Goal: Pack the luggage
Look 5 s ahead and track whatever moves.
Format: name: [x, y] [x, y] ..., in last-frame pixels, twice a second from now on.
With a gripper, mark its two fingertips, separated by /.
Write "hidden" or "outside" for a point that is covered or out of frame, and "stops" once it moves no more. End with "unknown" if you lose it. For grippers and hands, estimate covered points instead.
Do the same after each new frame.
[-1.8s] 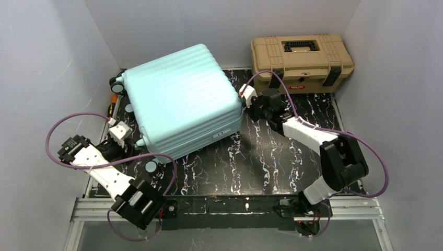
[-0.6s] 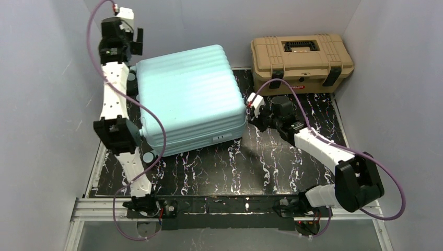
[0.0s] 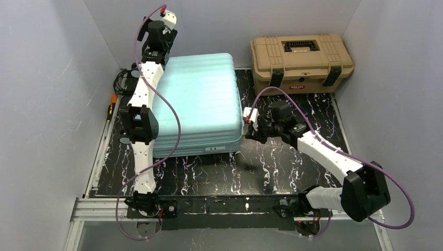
light blue hard-shell suitcase: [191, 105] [191, 105] [190, 106] [192, 108] [192, 109] [192, 111] [193, 112] [193, 112] [191, 112] [185, 110] [180, 117]
left gripper: [162, 42]/[173, 43] [168, 46]/[179, 49] [173, 50]/[184, 54] [176, 51]/[186, 55] [175, 53]/[186, 55] [166, 43]/[178, 45] [152, 67]/[166, 69] [137, 150]/[150, 151] [138, 149]/[148, 151] [121, 127]/[125, 136] [110, 96]/[114, 100]
right gripper: [244, 134]/[247, 137] [245, 133]/[247, 137] [246, 132]/[248, 136] [248, 116]/[250, 121] [240, 87]/[242, 92] [235, 76]/[238, 81] [231, 70]/[235, 75] [232, 71]/[235, 76] [234, 77]/[237, 83] [238, 96]/[241, 102] [236, 119]/[239, 124]

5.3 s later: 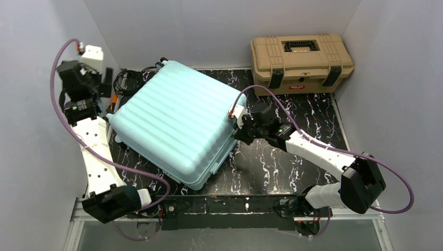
light blue hard-shell suitcase: [178, 123] [178, 123] [178, 123] [178, 124] [178, 125] [175, 126] [176, 126] [180, 125] [181, 125] [187, 125] [196, 127]
left gripper: [104, 75]/[110, 72] [175, 49]/[188, 50] [216, 53]/[227, 59] [228, 64]/[237, 71] [232, 72]/[238, 80] [230, 72]/[238, 79] [186, 70]/[196, 75] [133, 95]/[142, 100] [125, 123]/[131, 131] [117, 114]/[123, 122] [126, 93]/[132, 99]
right gripper: [234, 134]/[237, 138] [239, 131]/[242, 135] [242, 127]/[245, 131] [244, 121]/[246, 125] [245, 112]/[248, 117] [243, 104]/[246, 109] [241, 103]/[244, 107] [243, 102]/[245, 106] [243, 103]/[246, 107] [255, 114]/[257, 118] [263, 130]/[266, 134]

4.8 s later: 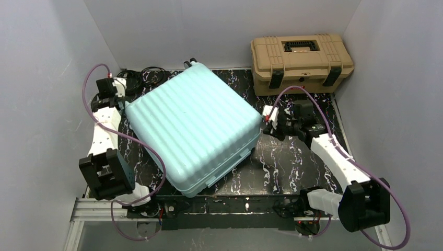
light blue hard-shell suitcase: [193, 128] [199, 126] [201, 121] [200, 120] [198, 120] [198, 119] [197, 119] [197, 123] stops
left gripper: [121, 97]/[126, 105] [134, 86]/[141, 91] [150, 78]/[158, 80] [160, 72]/[169, 74] [170, 66]/[179, 68] [175, 64]/[184, 65] [176, 64]/[186, 63] [176, 59]/[187, 59] [156, 60]/[167, 60] [131, 88]/[141, 89] [134, 116]/[143, 120]
right gripper: [262, 129]/[265, 133] [264, 131]/[267, 135] [264, 121]/[267, 125] [264, 119]/[266, 124] [263, 118]/[265, 123] [262, 115]/[265, 120] [262, 111]/[264, 116] [261, 106]/[266, 112] [264, 111]/[274, 121] [268, 126]/[282, 137] [268, 133]/[285, 143]

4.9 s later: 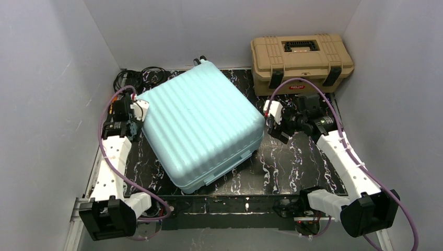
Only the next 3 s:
light blue hard-shell suitcase: [198, 125] [201, 122] [205, 118] [201, 116] [197, 115] stops
left gripper: [132, 122]/[141, 126] [140, 99]/[148, 102] [147, 75]/[156, 77] [142, 84]/[152, 84] [136, 97]/[148, 97] [152, 117]/[163, 130] [167, 150]/[176, 179]
right gripper: [269, 132]/[286, 142] [266, 136]/[282, 144] [263, 140]/[277, 146] [260, 131]/[273, 138] [258, 118]/[269, 128] [274, 116]/[283, 130] [290, 161]/[302, 174]

